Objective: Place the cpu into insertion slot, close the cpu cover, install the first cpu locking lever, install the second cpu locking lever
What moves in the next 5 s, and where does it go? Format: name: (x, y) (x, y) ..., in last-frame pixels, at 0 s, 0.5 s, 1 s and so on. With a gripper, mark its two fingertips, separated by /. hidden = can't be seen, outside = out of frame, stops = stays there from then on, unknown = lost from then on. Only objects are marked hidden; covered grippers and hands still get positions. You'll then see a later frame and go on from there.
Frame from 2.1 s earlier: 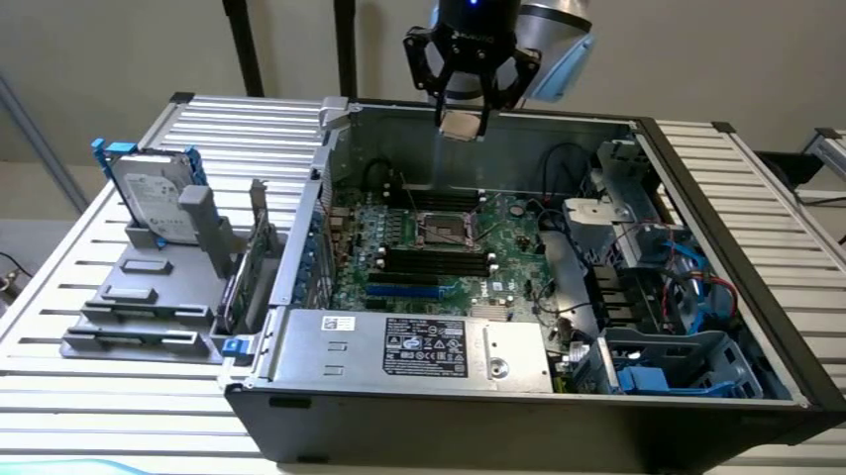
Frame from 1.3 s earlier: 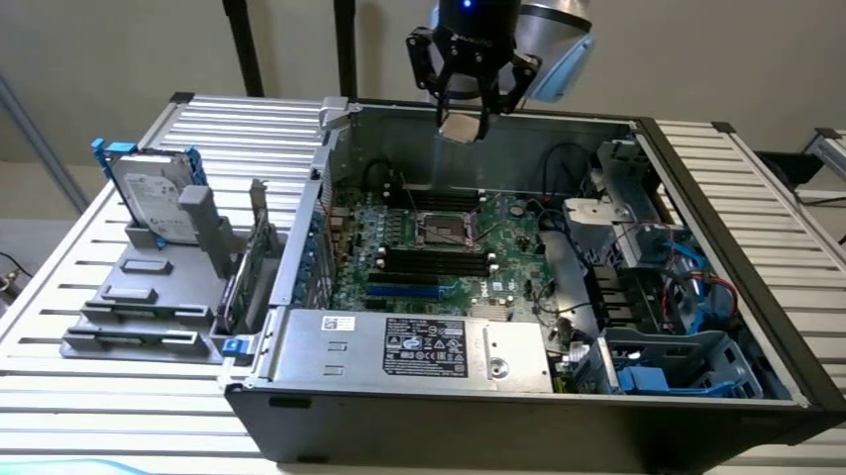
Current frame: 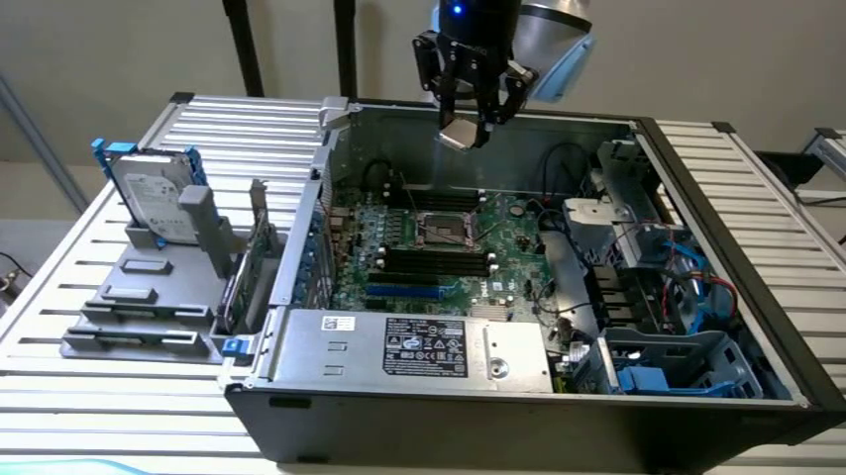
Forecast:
square silver CPU: (459, 135) (459, 137) (459, 140) (458, 143) (457, 146) (457, 150) (456, 154) (455, 156) (455, 160) stops
gripper: (480, 143)/(449, 129) (479, 146)/(450, 131) (478, 149)/(452, 133) (477, 153)/(453, 135) (476, 156)/(454, 138) (474, 160)/(456, 141) (472, 163)/(457, 143) (470, 167)/(457, 146) (466, 170)/(457, 150) (463, 174)/(456, 153) (460, 177)/(456, 156)

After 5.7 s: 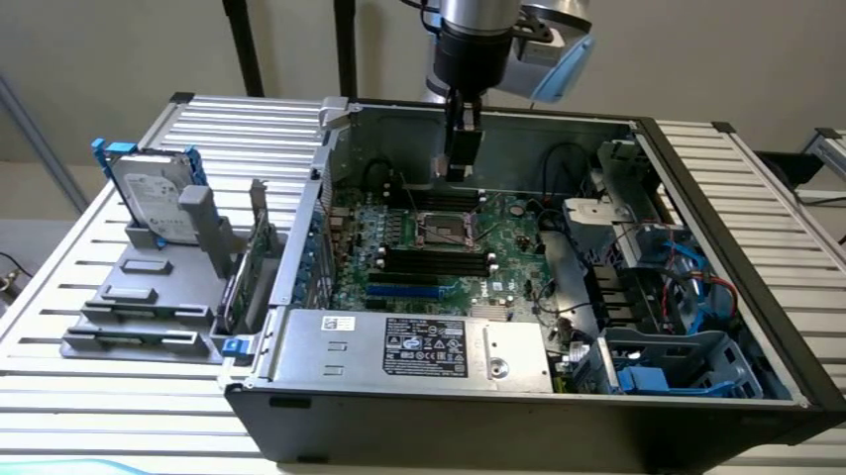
square silver CPU: (451, 168) (454, 169) (456, 172) (456, 177) (455, 183) (453, 189) (452, 195) (451, 201) (450, 205) (450, 210) (449, 215)
gripper: (455, 179)/(453, 158) (460, 181)/(458, 160) (461, 184)/(458, 163) (460, 190)/(457, 169) (459, 196)/(456, 175) (458, 201)/(456, 180) (457, 207)/(455, 186) (456, 213)/(454, 192) (455, 219)/(453, 198) (455, 225)/(453, 203) (453, 230)/(452, 208)

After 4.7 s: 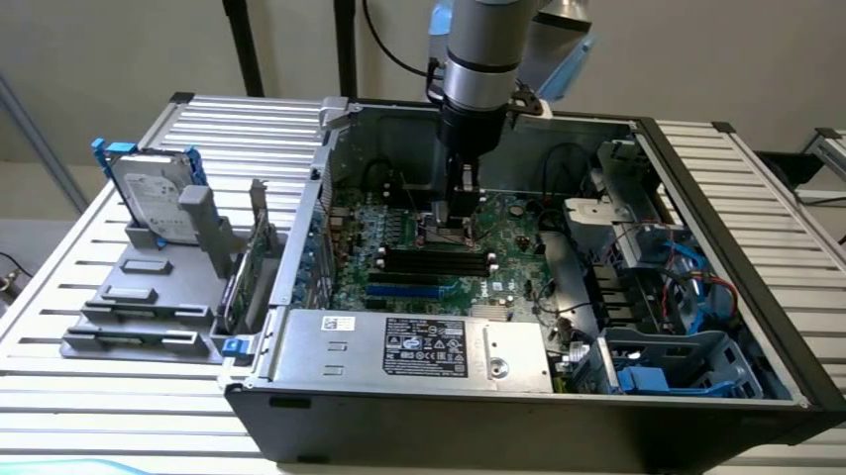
gripper: (454, 227)/(452, 205) (453, 232)/(451, 210) (452, 236)/(450, 215) (451, 238)/(449, 217) stops

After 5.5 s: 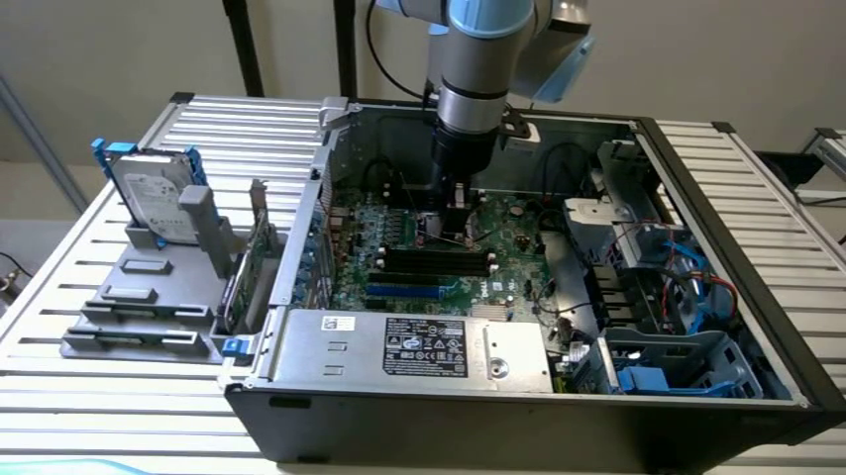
gripper: (447, 243)/(445, 222) (447, 243)/(446, 223) (447, 243)/(446, 223) (447, 244)/(446, 223) (447, 244)/(446, 223) (447, 244)/(446, 223) (447, 245)/(446, 222) (447, 245)/(446, 221) (448, 239)/(446, 215) (445, 229)/(444, 208) (433, 222)/(433, 213)

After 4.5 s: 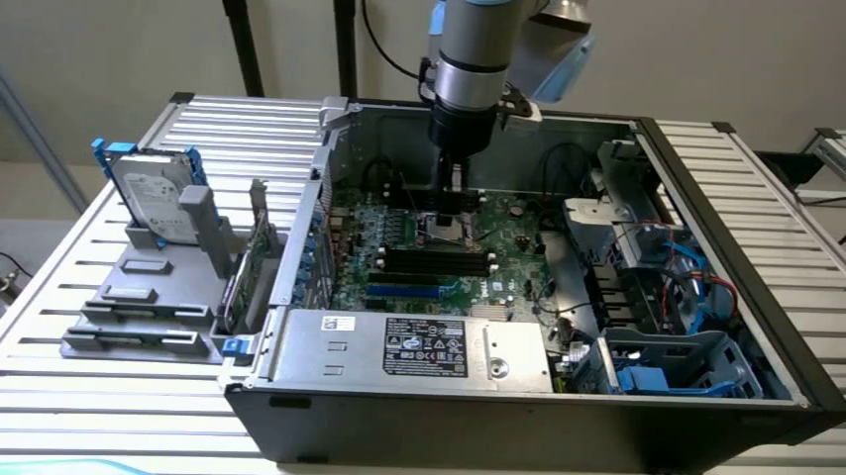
gripper: (445, 229)/(444, 208) (433, 222)/(433, 213) (420, 219)/(420, 217) (419, 218)/(419, 218) (419, 218)/(419, 218) (419, 218)/(419, 218) (427, 218)/(427, 218) (443, 217)/(443, 216) (460, 211)/(460, 210) (477, 204)/(477, 204) (495, 200)/(495, 200)

